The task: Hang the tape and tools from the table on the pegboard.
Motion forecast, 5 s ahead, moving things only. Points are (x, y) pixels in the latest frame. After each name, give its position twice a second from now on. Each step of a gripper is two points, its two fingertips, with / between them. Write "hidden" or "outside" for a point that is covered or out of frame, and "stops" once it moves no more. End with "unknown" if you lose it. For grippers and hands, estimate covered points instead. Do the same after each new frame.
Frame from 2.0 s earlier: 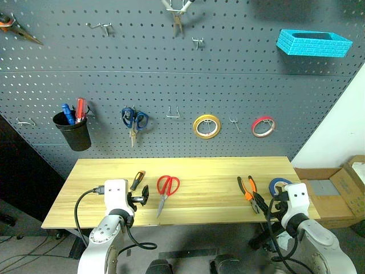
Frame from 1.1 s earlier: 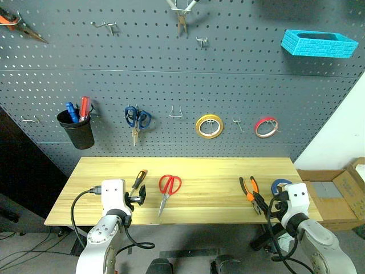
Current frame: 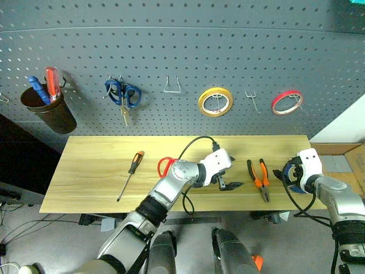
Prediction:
blue tape roll: (296, 178) (296, 168) (293, 167) (279, 161) (262, 139) (253, 114) (248, 113) (241, 104) (252, 99) (253, 98) (253, 96)
orange and black pliers: (260, 179) (262, 173) (261, 172) (259, 174) (254, 177) (251, 179) (254, 181) (251, 174) (254, 172) (252, 170) (226, 161)
black and orange screwdriver: (132, 172) (129, 168) (128, 167) (129, 167) (132, 169) (134, 171) (135, 170) (133, 167) (131, 165) (130, 164) (128, 164)
left gripper: (244, 183)/(235, 159) (264, 180)/(258, 154) (263, 179)/(257, 153) (246, 175)/(235, 151) (221, 161)/(203, 143) (222, 148)/(201, 133) (222, 153)/(202, 137) (210, 200)/(199, 176) (208, 193)/(196, 169) (209, 195)/(197, 170) (200, 186)/(181, 167)
right gripper: (273, 170)/(295, 160) (278, 172)/(299, 160) (277, 169)/(290, 161) (269, 171)/(275, 166) (247, 154)/(253, 149) (238, 137)/(249, 131) (233, 150)/(257, 139) (238, 157)/(255, 150) (242, 158)/(255, 151) (244, 162)/(256, 157) (215, 160)/(232, 150)

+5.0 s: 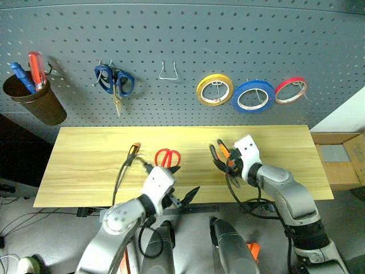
blue tape roll: (253, 96) (266, 100) (267, 100) (266, 99) (269, 100) (269, 100) (265, 99) (258, 98) (254, 96) (252, 97) (252, 98)
orange and black pliers: (226, 161) (204, 71) (198, 29) (196, 31) (196, 31) (195, 55) (195, 56) (186, 56) (177, 56) (179, 58) (180, 60)
red scissors: (166, 167) (174, 164) (175, 162) (175, 161) (176, 161) (176, 162) (176, 162) (173, 163) (169, 163) (167, 160) (166, 158)
black and orange screwdriver: (128, 164) (139, 157) (141, 154) (141, 154) (143, 154) (143, 154) (143, 154) (137, 156) (132, 159) stops
left gripper: (200, 186)/(181, 167) (189, 138)/(162, 123) (193, 116)/(166, 101) (198, 111)/(172, 95) (197, 110)/(169, 95) (193, 112)/(167, 98) (190, 111)/(165, 98) (182, 155)/(153, 150) (172, 179)/(144, 174) (168, 174)/(147, 171) (163, 169)/(152, 167)
right gripper: (215, 160)/(232, 150) (191, 69)/(218, 58) (184, 23)/(213, 13) (179, 23)/(210, 18) (179, 22)/(210, 16) (181, 49)/(208, 46) (177, 64)/(208, 54) (197, 154)/(214, 132) (194, 211)/(201, 181) (193, 199)/(203, 170) (192, 182)/(204, 155)

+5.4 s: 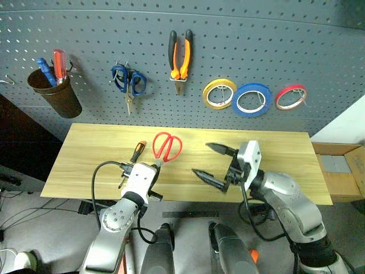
blue tape roll: (252, 100) (252, 106) (253, 110) (257, 113) (257, 110) (259, 98) (260, 92) (258, 88) (266, 99) (274, 106) (272, 105)
orange and black pliers: (180, 61) (184, 69) (189, 75) (192, 78) (190, 75) (185, 57) (180, 49) (175, 46) (192, 55) (205, 61) (203, 59)
red scissors: (164, 155) (154, 136) (144, 122) (140, 105) (141, 98) (130, 85) (124, 79) (119, 77) (137, 80) (149, 82) (147, 80)
black and orange screwdriver: (134, 161) (137, 164) (140, 165) (143, 166) (142, 164) (136, 158) (132, 155) (130, 155) (97, 104) (69, 23) (74, 26)
left gripper: (159, 165)/(156, 164) (148, 147)/(145, 146) (139, 134)/(136, 133) (139, 129)/(124, 124) (141, 156)/(111, 151) (147, 152)/(122, 149) (142, 149)/(128, 146) (135, 149)/(131, 148) (103, 101)/(94, 100) (74, 19)/(65, 19) (80, 20)/(71, 20)
right gripper: (192, 169)/(205, 144) (190, 142)/(209, 120) (190, 129)/(210, 108) (189, 122)/(211, 101) (179, 158)/(196, 136) (162, 163)/(178, 141) (158, 160)/(175, 138) (157, 156)/(174, 134) (144, 126)/(165, 103) (138, 79)/(165, 63) (143, 76)/(170, 62)

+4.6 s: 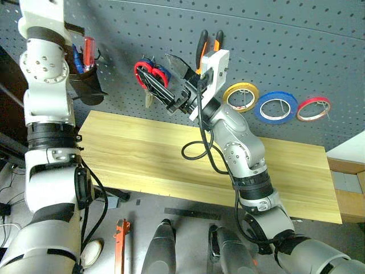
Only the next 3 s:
blue tape roll: (275, 107) (271, 104) (267, 102) (266, 100) (265, 100) (270, 101) (270, 105)
orange and black pliers: (208, 62) (202, 59) (197, 57) (193, 56) (192, 55) (196, 56) (200, 61)
red scissors: (151, 82) (147, 80) (141, 81) (136, 81) (136, 81) (140, 81) (145, 84)
black and orange screwdriver: (64, 6) (77, 31) (67, 45) (44, 47) (54, 60) (67, 66) (80, 68)
left gripper: (68, 1)/(59, 1) (83, 25)/(74, 25) (72, 40)/(63, 40) (48, 42)/(39, 45) (58, 47)/(41, 49) (73, 57)/(38, 58) (133, 113)/(95, 111)
right gripper: (137, 68)/(165, 54) (145, 78)/(172, 63) (147, 88)/(172, 73) (152, 95)/(178, 80) (153, 95)/(178, 80) (164, 101)/(187, 79) (198, 136)/(221, 119)

